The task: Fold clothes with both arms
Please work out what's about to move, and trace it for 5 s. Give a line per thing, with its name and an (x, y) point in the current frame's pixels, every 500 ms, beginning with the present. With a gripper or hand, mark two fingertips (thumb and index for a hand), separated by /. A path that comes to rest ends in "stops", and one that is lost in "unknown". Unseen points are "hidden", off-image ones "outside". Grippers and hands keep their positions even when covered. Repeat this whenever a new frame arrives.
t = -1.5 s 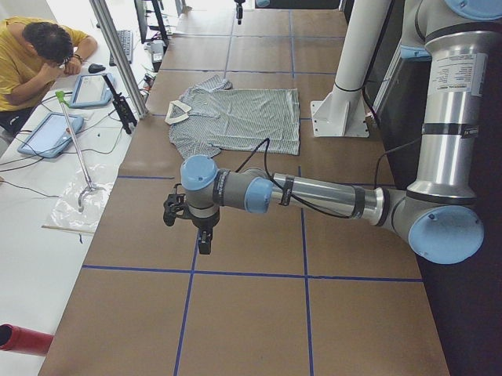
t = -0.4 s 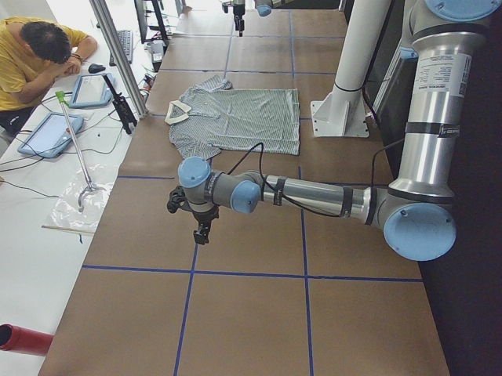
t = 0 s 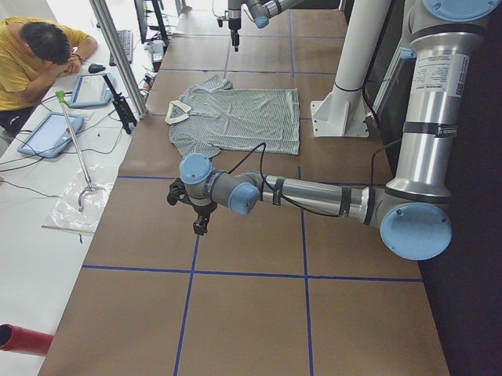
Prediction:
hand on the left: (64, 63)/(71, 65) (61, 63)/(67, 65) (57, 63)/(62, 64) (59, 64)/(65, 65) (62, 65)/(69, 66) (62, 65)/(68, 66) (56, 62)/(60, 64) (63, 66)/(69, 68) stops
robot's left gripper: (206, 228)/(216, 206) (211, 221)/(219, 199) (211, 220)/(219, 199) (211, 220)/(219, 198) (211, 220)/(220, 199) (211, 220)/(220, 199) (212, 220)/(220, 198) (213, 219)/(222, 198) (209, 205)/(218, 184) (200, 172)/(205, 155) (194, 167)/(198, 151)
robot's right gripper: (234, 56)/(232, 51) (220, 73)/(223, 68) (216, 77)/(219, 72) (214, 79)/(218, 75) (215, 79)/(217, 76) (216, 77)/(216, 77) (216, 80)/(216, 80) (206, 98)/(206, 98) (198, 107)/(201, 105) (208, 96)/(216, 93) (224, 86)/(231, 83)

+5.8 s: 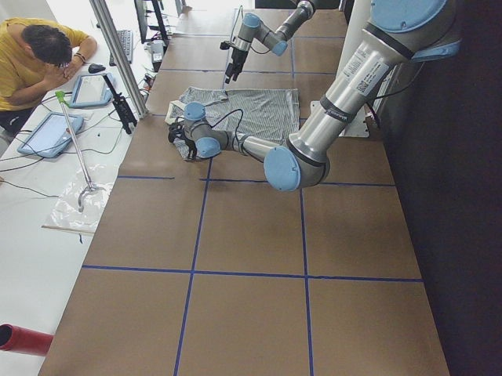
robot's left gripper: (194, 162)/(196, 155) (193, 151)/(193, 151) (198, 133)/(198, 132) (202, 129)/(202, 129) (209, 128)/(210, 117) (229, 130)/(230, 118) (231, 132)/(232, 120) (232, 134)/(233, 121) (232, 134)/(234, 121) (234, 135)/(235, 121) (237, 137)/(238, 122)
robot's right gripper: (227, 84)/(234, 81) (227, 84)/(234, 82) (228, 83)/(235, 80) (229, 82)/(235, 79) (240, 85)/(246, 82) (273, 97)/(278, 93) (288, 95)/(293, 90) (292, 95)/(296, 89) (294, 95)/(297, 90) stops

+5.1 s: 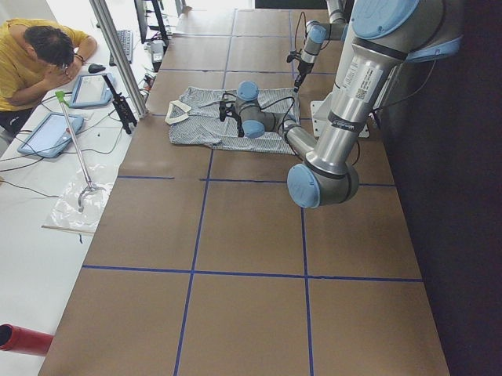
robot's left gripper: (239, 136)/(239, 122) (267, 140)/(265, 126) (290, 149)/(286, 136) (296, 155)/(292, 145) (296, 158)/(294, 151) (298, 150)/(297, 149) (301, 141)/(301, 141) (305, 127)/(304, 127) (302, 115)/(302, 115) (297, 108)/(297, 108) (301, 105)/(301, 105)
robot's right gripper: (296, 92)/(296, 92) (296, 90)/(296, 90) (296, 90)/(296, 90) (297, 91)/(297, 90) (297, 91)/(297, 91) (297, 91)/(297, 91) (297, 90)/(297, 90) (297, 86)/(298, 86) (297, 83)/(297, 83) (295, 76)/(295, 75) (301, 67)/(301, 66)

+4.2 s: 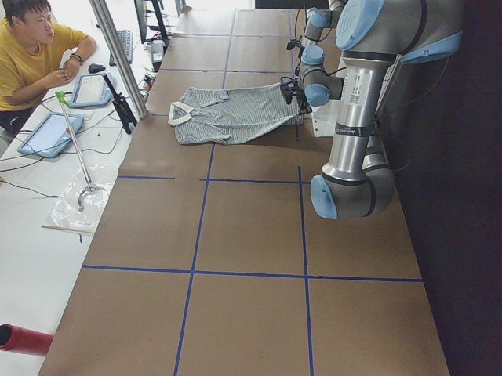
striped polo shirt: (236, 114) (239, 113) (242, 112) (239, 113) (232, 116) (228, 117) (225, 118) stops
robot's left gripper: (299, 112)/(299, 112) (298, 108)/(297, 107) (303, 106)/(303, 105) (287, 111)/(287, 111) (236, 124)/(236, 124) (207, 133)/(207, 133) (199, 140)/(199, 140) (201, 142)/(201, 134) (207, 140)/(207, 130) stops
robot's right gripper: (295, 81)/(296, 81) (296, 72)/(296, 72) (305, 64)/(305, 64) (287, 62)/(287, 62) (246, 75)/(246, 75) (216, 81)/(216, 81) (208, 85)/(208, 85) (215, 83)/(219, 79) (239, 85)/(246, 80) (249, 88)/(256, 84) (249, 90)/(255, 86)

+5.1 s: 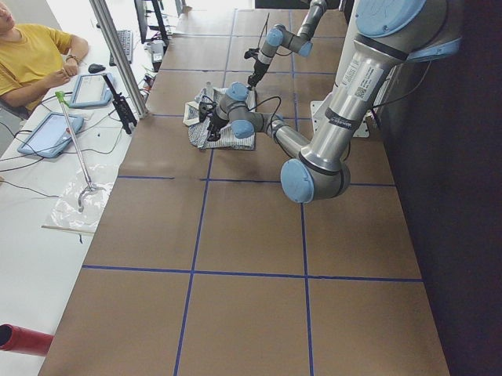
striped polo shirt: (222, 118) (235, 113) (249, 108) (259, 106) (266, 106) (271, 106) stops
robot's left gripper: (210, 141)/(210, 131) (212, 143)/(212, 133) (213, 143)/(213, 133) (213, 142)/(213, 132) (217, 138)/(217, 128) (230, 126)/(230, 116) (231, 124)/(232, 113) (232, 122)/(232, 112) (237, 117)/(237, 106) (248, 135)/(247, 125) (259, 138)/(256, 128)
robot's right gripper: (249, 90)/(255, 86) (252, 88)/(252, 88) (279, 78)/(279, 78) (306, 75)/(307, 75) (295, 71)/(299, 69) (272, 57)/(279, 60) (263, 46)/(267, 51) (263, 46)/(267, 51) (262, 54)/(267, 57) (259, 58)/(264, 60) (259, 57)/(264, 59)

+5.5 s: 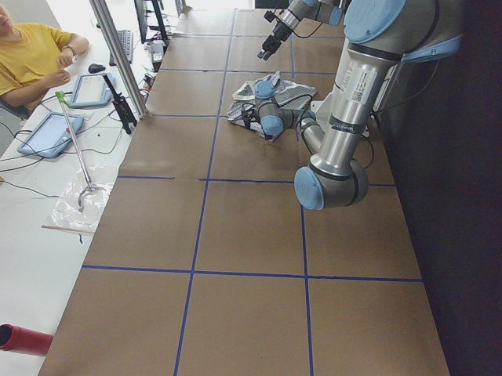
striped polo shirt: (271, 106) (271, 106) (271, 106) (271, 106) (271, 105) (265, 108) (255, 115) (245, 122) (241, 125) stops
hand on the right: (57, 62)/(61, 68) (33, 28)/(29, 26) (22, 11)/(14, 4) (23, 12)/(17, 5) (25, 18)/(21, 12) stops
robot's left gripper: (267, 139)/(264, 129) (273, 140)/(270, 130) (274, 141)/(272, 135) (274, 140)/(272, 136) (272, 137)/(272, 137) (264, 137)/(264, 137) (239, 141)/(239, 141) (199, 140)/(199, 140) (182, 139)/(182, 132) (194, 134)/(195, 124) (197, 136)/(197, 126)
robot's right gripper: (259, 58)/(264, 60) (259, 59)/(264, 61) (259, 59)/(264, 61) (259, 59)/(264, 61) (259, 60)/(264, 62) (259, 60)/(264, 62) (259, 59)/(264, 61) (259, 62)/(264, 64) (260, 73)/(265, 72) (269, 95)/(273, 87) (274, 107)/(278, 100)

